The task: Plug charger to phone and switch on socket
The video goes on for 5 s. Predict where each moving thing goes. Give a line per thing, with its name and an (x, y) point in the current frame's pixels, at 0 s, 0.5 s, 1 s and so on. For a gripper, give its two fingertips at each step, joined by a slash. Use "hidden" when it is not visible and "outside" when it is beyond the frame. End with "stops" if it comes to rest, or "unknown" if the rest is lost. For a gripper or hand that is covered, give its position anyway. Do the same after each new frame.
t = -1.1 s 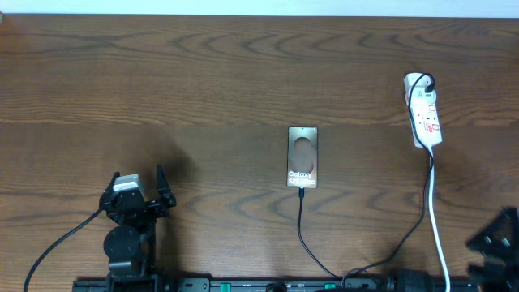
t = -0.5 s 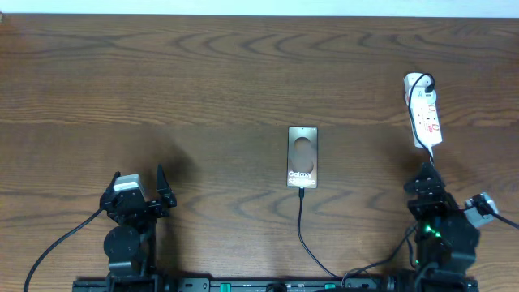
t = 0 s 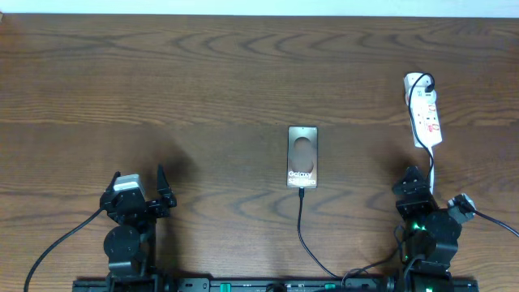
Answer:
robot's right gripper: (412, 169)/(427, 196) (412, 169)/(427, 196) (413, 168)/(428, 196) (423, 160)/(442, 182) (405, 160)/(440, 175) (406, 162)/(446, 174) stops

